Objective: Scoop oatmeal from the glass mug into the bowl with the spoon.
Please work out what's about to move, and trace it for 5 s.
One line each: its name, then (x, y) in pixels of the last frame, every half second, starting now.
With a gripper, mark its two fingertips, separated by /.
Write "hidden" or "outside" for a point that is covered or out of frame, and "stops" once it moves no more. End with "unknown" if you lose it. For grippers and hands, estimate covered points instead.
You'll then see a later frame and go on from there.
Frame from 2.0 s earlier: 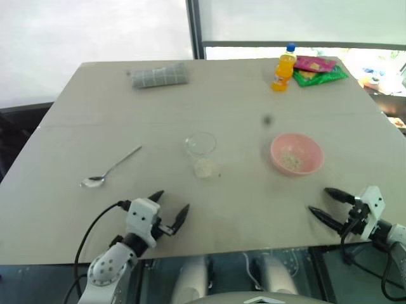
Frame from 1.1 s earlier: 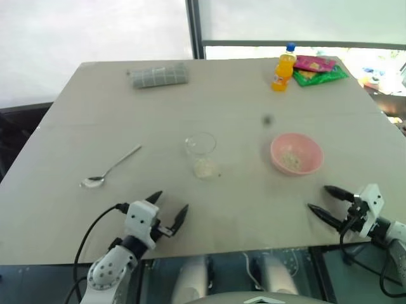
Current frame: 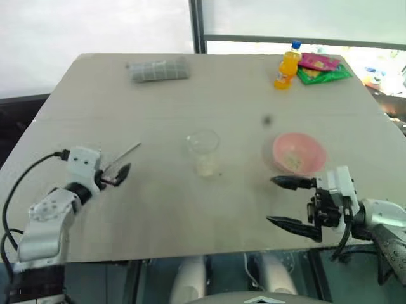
metal spoon: (110, 165) (105, 167) (134, 127) (170, 76) (204, 53) (214, 57) (223, 61) (249, 63) (278, 66) (291, 72) (288, 76)
glass mug: (203, 153) (199, 154) (199, 154) (200, 154) (200, 154) (198, 154) (195, 154) (195, 154) (195, 154) (195, 154) (197, 151)
spoonful of oatmeal: (206, 166) (201, 167) (202, 167) (203, 167) (203, 167) (201, 167) (198, 167) (198, 167) (198, 167) (198, 167) (200, 163)
left gripper: (105, 157)/(130, 163) (98, 163)/(119, 170) (133, 128)/(140, 132) (166, 79)/(171, 83) (198, 57)/(203, 63) (199, 58)/(209, 70) (201, 58)/(215, 77) (180, 87)/(193, 101) (174, 130)/(183, 140) (182, 136)/(187, 142) (187, 133)/(191, 137)
right gripper: (266, 217)/(270, 179) (266, 210)/(275, 175) (257, 150)/(265, 127) (243, 78)/(252, 67) (228, 38)/(236, 36) (227, 32)/(234, 31) (227, 26)/(233, 25) (258, 28)/(263, 27) (297, 35)/(301, 34) (312, 43)/(316, 41) (306, 47)/(311, 45)

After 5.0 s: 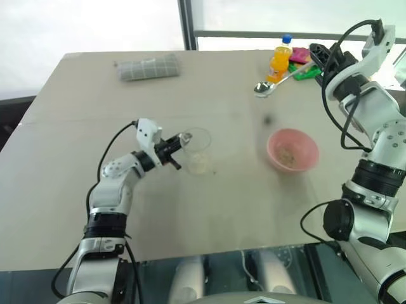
metal spoon: (290, 75) (260, 86) (234, 115) (232, 124) (243, 118) (277, 104) (290, 106) (296, 106) (292, 115) stops
glass mug: (196, 151) (213, 138) (222, 131) (228, 129) (229, 132) (247, 129) (252, 132) stops
spoonful of oatmeal: (199, 163) (213, 151) (222, 145) (227, 142) (227, 139) (247, 126) (255, 120) (259, 116) stops
left gripper: (186, 134)/(190, 137) (202, 121)/(205, 125) (211, 113)/(214, 118) (217, 110)/(220, 115) (219, 112)/(222, 117) (237, 110)/(240, 114) (241, 113)/(244, 117) stops
right gripper: (310, 46)/(314, 44) (262, 58)/(267, 56) (227, 96)/(232, 93) (225, 109)/(229, 105) (241, 97)/(245, 94) (281, 83)/(285, 80) (302, 87)/(306, 84) (313, 86)/(316, 84) (310, 100)/(314, 98) stops

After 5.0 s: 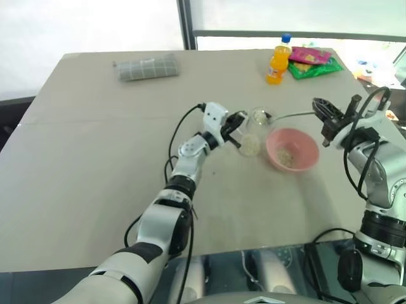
metal spoon: (292, 115) (299, 114) (327, 122) (324, 127) (311, 130) (289, 71) (244, 122) (241, 125) (237, 123) stops
glass mug: (254, 132) (253, 132) (244, 132) (240, 130) (236, 129) (236, 130) (233, 130) (232, 129) (228, 130) stops
spoonful of oatmeal: (259, 117) (265, 116) (292, 121) (293, 143) (285, 154) stops
left gripper: (242, 112)/(245, 117) (242, 113)/(245, 117) (231, 112)/(234, 117) (227, 112)/(230, 117) (223, 111)/(226, 116) (223, 113)/(226, 117) (221, 113)/(225, 117) (218, 106)/(223, 118) (215, 110)/(221, 122) (198, 124)/(206, 134) (181, 139)/(191, 146)
right gripper: (313, 101)/(316, 98) (320, 100)/(323, 97) (350, 110)/(353, 106) (336, 105)/(340, 101) (305, 108)/(310, 105) (296, 41)/(302, 39) (258, 75)/(264, 73) (261, 67)/(268, 66) (266, 68)/(273, 67) (296, 97)/(308, 94) (325, 125)/(343, 122)

